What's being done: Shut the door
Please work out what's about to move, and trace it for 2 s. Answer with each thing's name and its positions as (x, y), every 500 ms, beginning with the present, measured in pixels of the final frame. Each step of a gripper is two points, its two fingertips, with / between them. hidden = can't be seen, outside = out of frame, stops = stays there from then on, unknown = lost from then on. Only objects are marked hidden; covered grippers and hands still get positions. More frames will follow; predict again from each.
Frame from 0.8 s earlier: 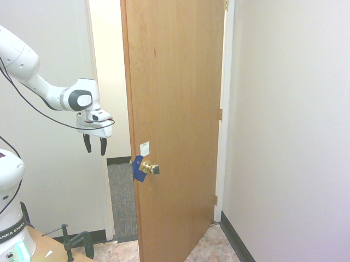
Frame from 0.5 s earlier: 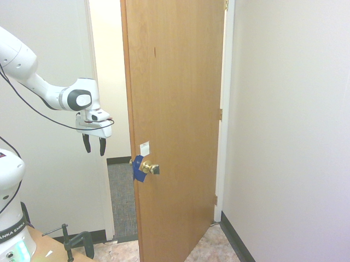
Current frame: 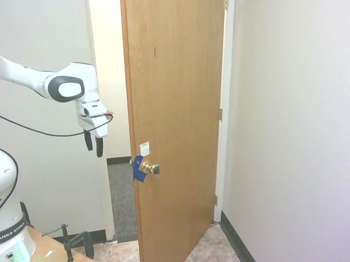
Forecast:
wooden door: (174, 123) (174, 123) (174, 123) (164, 120) (159, 113)
robot gripper: (91, 150)/(100, 157) (119, 159)/(126, 165) (147, 167)/(152, 173) (132, 146)/(139, 151) (121, 137)/(130, 140)

